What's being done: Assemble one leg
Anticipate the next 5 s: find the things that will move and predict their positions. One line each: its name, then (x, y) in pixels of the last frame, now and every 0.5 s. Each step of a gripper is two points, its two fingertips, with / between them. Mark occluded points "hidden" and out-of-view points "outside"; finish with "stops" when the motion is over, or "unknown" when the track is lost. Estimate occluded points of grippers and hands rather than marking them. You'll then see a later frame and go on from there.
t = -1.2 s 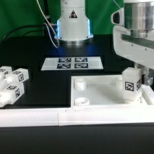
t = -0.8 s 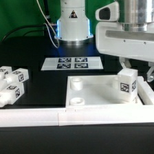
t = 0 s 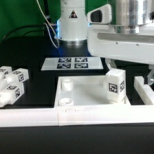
white table leg with tags: (116, 86) (116, 86) (119, 86) (127, 86) (133, 86) (135, 86) (135, 86) (135, 86) (136, 86) (138, 87) (138, 87)
white square tabletop: (91, 92) (91, 92) (94, 92) (102, 92) (106, 91) (107, 91) (107, 91) (108, 91) (109, 91) (111, 91) (111, 91)
robot gripper: (113, 77)/(148, 85) (106, 78)/(136, 85) (108, 80)/(131, 88) (119, 80)/(126, 88) (129, 78)/(129, 89) (130, 78)/(138, 90) (124, 80)/(150, 88) (123, 81)/(149, 87) (130, 81)/(140, 87) (133, 80)/(140, 88) (127, 80)/(145, 88)

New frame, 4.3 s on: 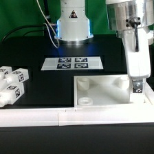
robot gripper: (136, 80)/(138, 89) (130, 80)/(143, 88) (123, 80)/(148, 88) (126, 82)/(153, 87) (129, 82)/(148, 86) (134, 81)/(147, 88) (136, 80)/(146, 91) (128, 82)/(151, 91) (126, 83)/(153, 90) (128, 85)/(149, 87) (130, 84)/(144, 88)

